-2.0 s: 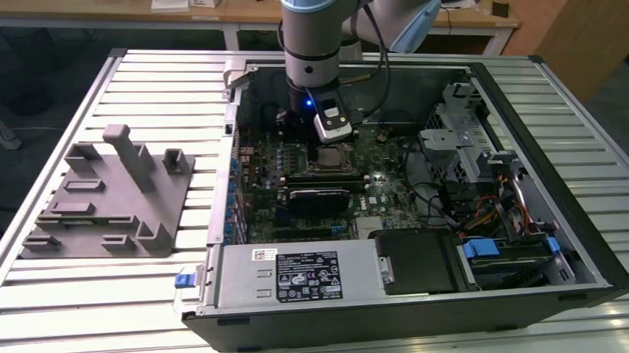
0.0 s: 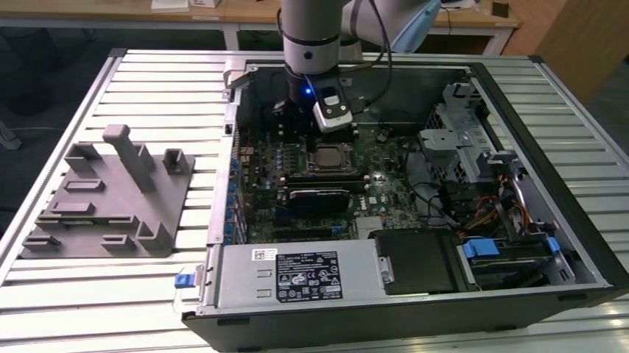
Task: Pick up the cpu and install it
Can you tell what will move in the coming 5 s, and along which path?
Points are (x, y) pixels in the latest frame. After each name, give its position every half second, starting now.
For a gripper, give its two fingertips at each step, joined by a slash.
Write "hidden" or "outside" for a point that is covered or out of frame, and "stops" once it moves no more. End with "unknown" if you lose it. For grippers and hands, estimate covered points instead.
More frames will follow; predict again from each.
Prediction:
gripper: (313, 158)/(312, 158) (313, 156)/(312, 156) (315, 156)/(314, 156) (321, 156)/(321, 156) (328, 156)/(328, 156) (332, 155)/(332, 155) (333, 154)/(332, 154) stops

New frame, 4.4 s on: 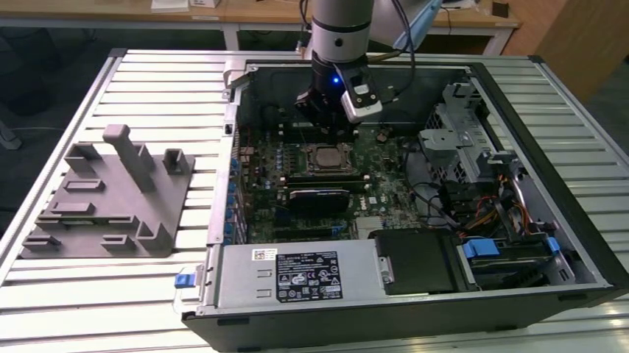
gripper: (333, 150)/(333, 150) (333, 150)/(333, 150) (333, 148)/(333, 148) (334, 145)/(333, 145) (333, 145)/(333, 145) (325, 146)/(325, 146) (316, 146)/(315, 146) (308, 147)/(307, 147) (300, 147)/(300, 147) (296, 147)/(296, 147) (295, 144)/(294, 144)

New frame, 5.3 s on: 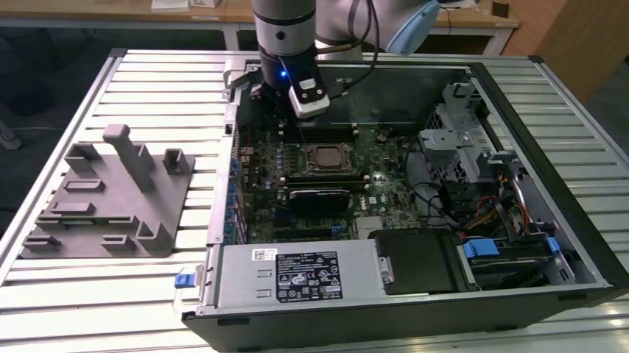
thin metal socket lever: (300, 132) (300, 132) (300, 132) (300, 132) (300, 132) (300, 132) (303, 132) (310, 131) (323, 136) stops
gripper: (294, 143)/(294, 143) (294, 143)/(294, 143) (293, 143)/(293, 143) (291, 141)/(291, 141) (290, 135)/(290, 135) (290, 133)/(290, 133) (295, 133)/(295, 133) (305, 132)/(305, 132) (313, 132)/(312, 132) stops

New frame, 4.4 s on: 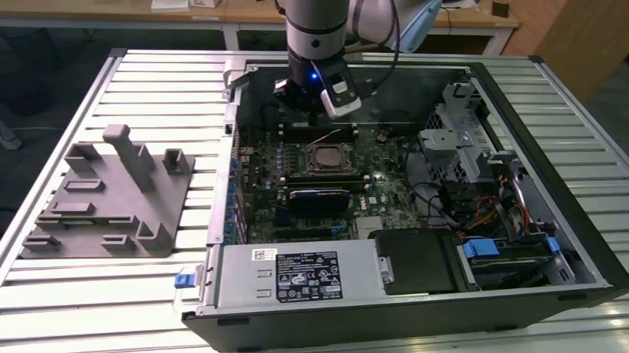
gripper: (313, 132)/(313, 132) (314, 132)/(314, 132) (316, 131)/(316, 131) (319, 131)/(319, 131) (320, 132)/(320, 132) (321, 135)/(321, 135) (322, 137)/(322, 137) (324, 138)/(324, 138) (326, 139)/(326, 139) stops

